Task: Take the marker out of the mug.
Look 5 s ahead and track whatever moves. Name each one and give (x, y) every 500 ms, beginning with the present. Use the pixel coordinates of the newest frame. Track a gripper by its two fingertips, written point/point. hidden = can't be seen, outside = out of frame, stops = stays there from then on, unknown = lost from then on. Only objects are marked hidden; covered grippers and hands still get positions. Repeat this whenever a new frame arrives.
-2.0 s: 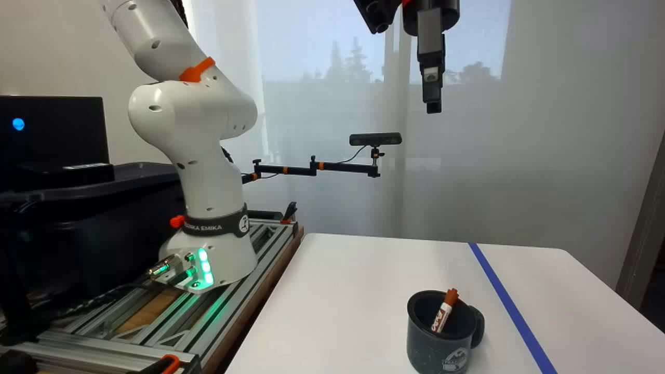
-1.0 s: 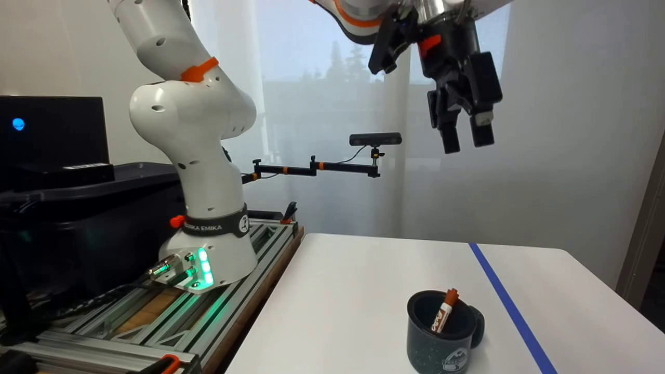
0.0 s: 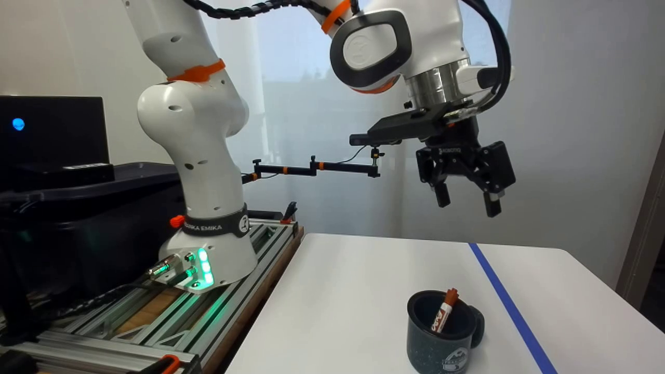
brown-capped marker: (439, 325) (439, 325) (439, 325) (439, 325) (439, 325) (439, 325) (441, 325) (445, 322) (443, 306) (441, 291) (428, 310)
gripper: (493, 214)/(446, 206) (472, 231)/(424, 221) (458, 257)/(410, 241) (458, 281)/(412, 260) (455, 293)/(433, 281) (464, 301)/(443, 289) (463, 305)/(452, 299) (464, 305)/(454, 299) (462, 288)/(452, 282) (466, 268)/(455, 262) (458, 285)/(448, 276)

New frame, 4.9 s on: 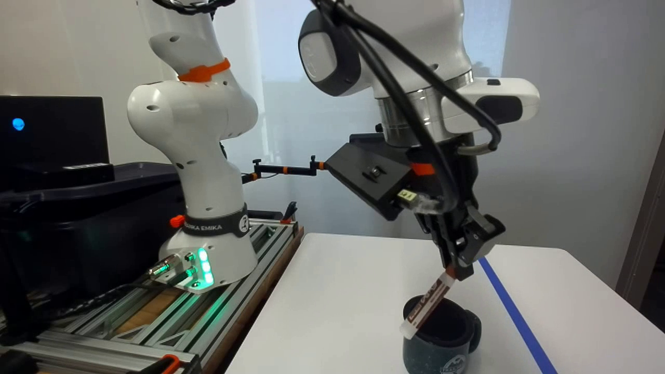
brown-capped marker: (432, 298) (418, 341) hidden hidden hidden hidden hidden hidden hidden hidden hidden
gripper: (462, 276)/(452, 268) (449, 326)/(440, 315) (443, 372)/(435, 359) outside outside outside outside outside outside/(447, 324) (464, 325)/(439, 281) (458, 239)/(436, 214)

